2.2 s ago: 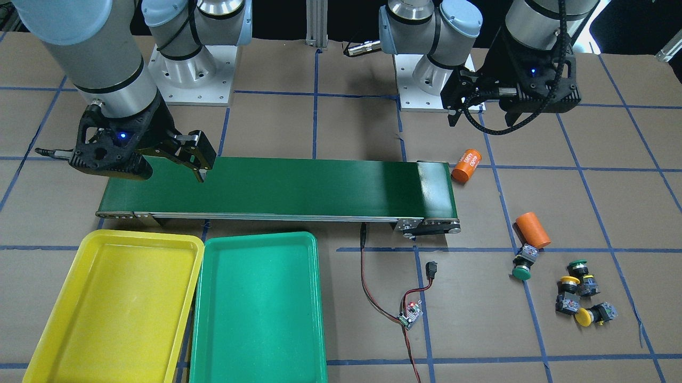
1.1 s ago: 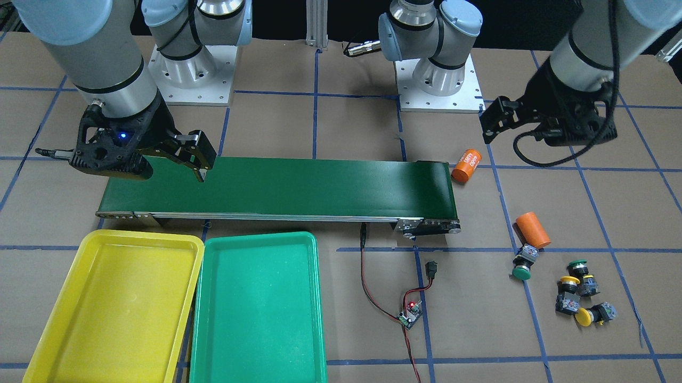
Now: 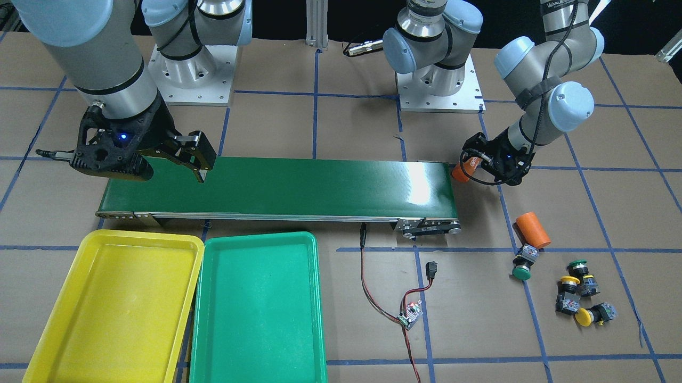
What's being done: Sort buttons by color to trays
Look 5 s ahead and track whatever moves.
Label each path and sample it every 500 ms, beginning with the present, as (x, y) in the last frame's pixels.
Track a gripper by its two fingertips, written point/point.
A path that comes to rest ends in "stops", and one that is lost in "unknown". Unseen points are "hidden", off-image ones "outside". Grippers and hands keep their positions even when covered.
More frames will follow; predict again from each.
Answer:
orange cylinder with white lettering: (466, 167) (464, 169) (470, 176) (477, 185) (484, 193) (453, 193) (417, 193) (397, 189) (385, 183) (374, 178) (370, 182)
robot's left gripper: (492, 178)/(464, 160) (479, 179)/(453, 159) (467, 176)/(452, 164) (478, 180)/(464, 169) (494, 200)/(478, 186) (443, 207)/(429, 191) (426, 204)/(407, 179) (438, 202)/(412, 175) (502, 191)/(469, 166) (553, 210)/(518, 198) (546, 225)/(515, 224)

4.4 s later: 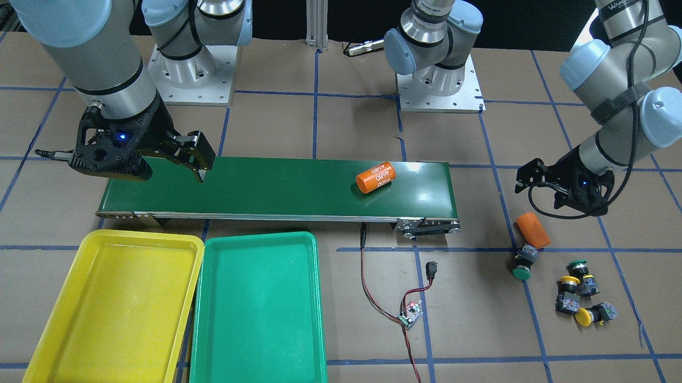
orange cylinder with white lettering: (375, 178) (371, 182) (366, 185) (358, 184) (351, 184) (343, 183) (335, 182) (327, 182) (320, 182) (312, 182) (305, 182)
plain orange cylinder: (532, 230) (533, 231) (534, 231) (536, 218) (488, 201) (438, 183) (410, 174) (395, 183) (380, 194) (379, 185) (378, 178)
robot's left gripper: (550, 205)/(514, 191) (547, 223)/(515, 221) (540, 229)/(516, 230) (539, 217)/(522, 221) (498, 187)/(483, 197) (429, 174)/(417, 187) (412, 166)/(401, 180) (452, 174)/(427, 195) (530, 209)/(498, 218) (555, 248)/(519, 243) (545, 255)/(510, 245)

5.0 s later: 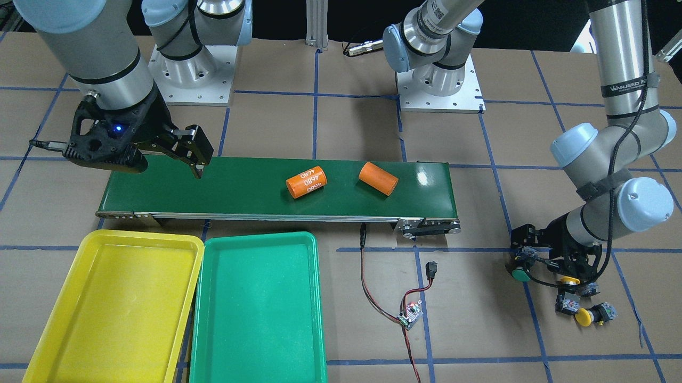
orange cylinder with white lettering: (306, 182) (299, 181) (291, 181) (284, 181) (278, 181) (271, 181) (264, 181) (257, 181) (250, 181) (243, 181) (236, 180)
plain orange cylinder: (378, 178) (369, 181) (359, 184) (351, 185) (345, 184) (338, 184) (331, 184) (324, 184) (318, 183) (311, 183) (304, 183)
green push button: (523, 264) (515, 255) (508, 246) (483, 227) (441, 198) (427, 194) (417, 193) (409, 193) (402, 193) (396, 193) (389, 193)
robot's left gripper: (546, 255)/(511, 246) (530, 258)/(507, 251) (517, 252)/(500, 247) (495, 211)/(479, 209) (446, 187)/(431, 187) (438, 183)/(414, 183) (509, 203)/(472, 206) (598, 270)/(560, 275) (620, 305)/(584, 310) (617, 309)/(582, 314) (618, 310)/(583, 315)
robot's right gripper: (199, 175)/(146, 169) (197, 160)/(143, 154) (201, 151)/(147, 146) (201, 153)/(147, 148) (200, 154)/(145, 152) stops

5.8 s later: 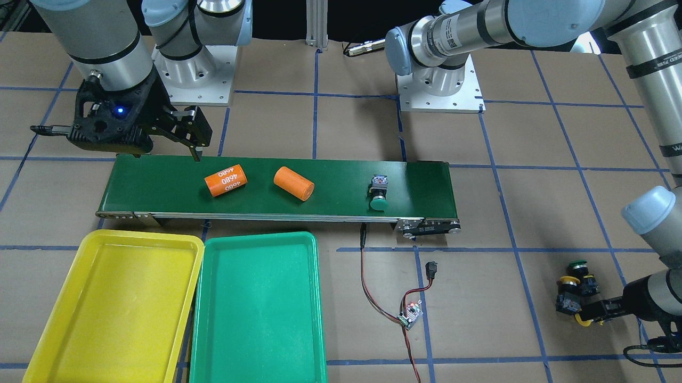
orange cylinder with white lettering: (225, 180) (218, 180) (211, 180) (204, 180) (197, 180) (190, 180) (183, 179) (176, 179) (169, 179) (162, 179) (154, 179)
plain orange cylinder: (293, 183) (287, 183) (280, 183) (274, 183) (267, 182) (260, 182) (253, 182) (247, 181) (241, 180) (234, 179) (226, 179)
green push button: (378, 193) (372, 193) (365, 193) (359, 192) (352, 192) (345, 192) (339, 191) (332, 191) (325, 191) (318, 191) (310, 191)
yellow push button: (596, 315) (597, 307) (598, 299) (567, 276) (504, 239) (442, 203) (407, 181) (400, 177) (393, 177) (387, 176) (380, 176)
robot's left gripper: (616, 312)/(580, 317) (607, 310)/(577, 311) (625, 306)/(595, 307) (582, 272)/(551, 274) (469, 211)/(436, 213) (429, 183)/(398, 184) (435, 182)/(399, 184) (496, 203)/(458, 208) (576, 258)/(538, 260) (588, 300)/(550, 297) (575, 300)/(540, 296)

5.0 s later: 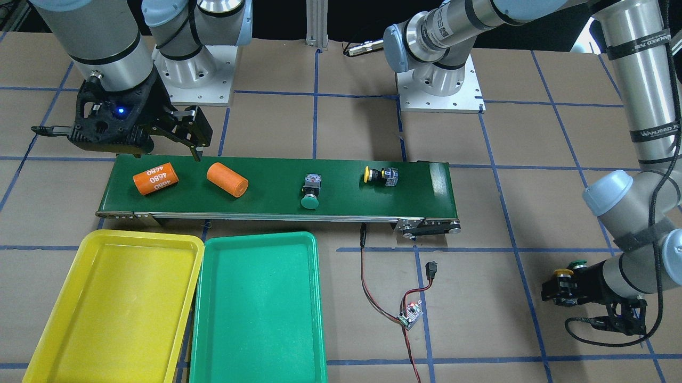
orange cylinder with white lettering: (155, 179) (148, 178) (140, 178) (133, 178) (126, 178) (118, 177) (111, 177) (100, 176) (68, 190) (48, 205) (33, 219)
plain orange cylinder: (227, 179) (219, 179) (212, 179) (205, 179) (198, 179) (191, 178) (184, 178) (177, 178) (169, 177) (163, 175) (158, 173)
green push button: (311, 191) (303, 191) (296, 190) (289, 190) (282, 190) (275, 190) (268, 189) (260, 189) (252, 189) (245, 189) (238, 189)
yellow push button: (380, 176) (373, 176) (367, 176) (360, 176) (353, 176) (346, 176) (339, 176) (332, 175) (325, 174) (318, 174) (311, 174)
yellow push button: (564, 287) (551, 276) (509, 246) (451, 206) (412, 186) (403, 187) (395, 186) (388, 186) (381, 186) (374, 186) (367, 186)
green push button with yellow tab: (582, 278) (582, 278) (582, 278) (582, 278) (582, 278) (582, 278) (582, 278) (582, 278) (581, 278) (547, 258) (502, 231)
robot's left gripper: (576, 300)/(541, 296) (559, 292)/(543, 291) (506, 254)/(489, 255) (441, 199)/(424, 201) (426, 190)/(401, 194) (509, 207)/(472, 212) (605, 267)/(570, 268) (610, 293)/(575, 292) (589, 282)/(560, 281) (580, 273)/(567, 272) (524, 239)/(510, 239)

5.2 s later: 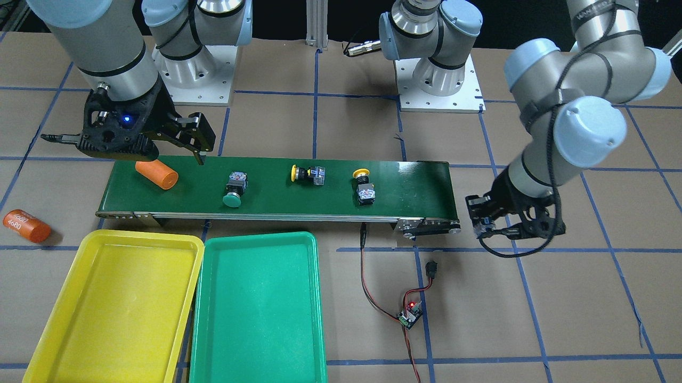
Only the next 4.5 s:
plain orange cylinder: (156, 172) (146, 172) (137, 172) (127, 171) (121, 171) (115, 170) (112, 170) hidden hidden hidden
green push button: (234, 189) (227, 189) (219, 189) (211, 188) (205, 188) (198, 188) (195, 188) hidden hidden hidden
yellow push button: (308, 174) (300, 174) (293, 174) (285, 173) (277, 173) (269, 173) (262, 173) (254, 173) (246, 173) (242, 172)
yellow push button: (363, 186) (356, 186) (348, 185) (340, 185) (332, 185) (325, 185) (317, 185) (310, 185) (302, 184) (298, 184)
green push button with yellow tab: (481, 218) (458, 211) (436, 203) (413, 196) (405, 196) (397, 196) (389, 196) (382, 196) (374, 196) (370, 196)
robot's left gripper: (484, 217)/(470, 218) (436, 192)/(423, 194) (437, 196)/(413, 199) (465, 186)/(422, 190) (485, 153)/(437, 157) (488, 140)/(439, 144) (492, 134)/(442, 138) stops
robot's right gripper: (203, 162)/(150, 159) (213, 187)/(166, 185) (212, 220)/(168, 217) (216, 217)/(173, 215) (221, 184)/(180, 183) (222, 183)/(184, 182) (212, 186)/(194, 186) (209, 207)/(191, 207) (222, 268)/(202, 269) (233, 283)/(201, 285)

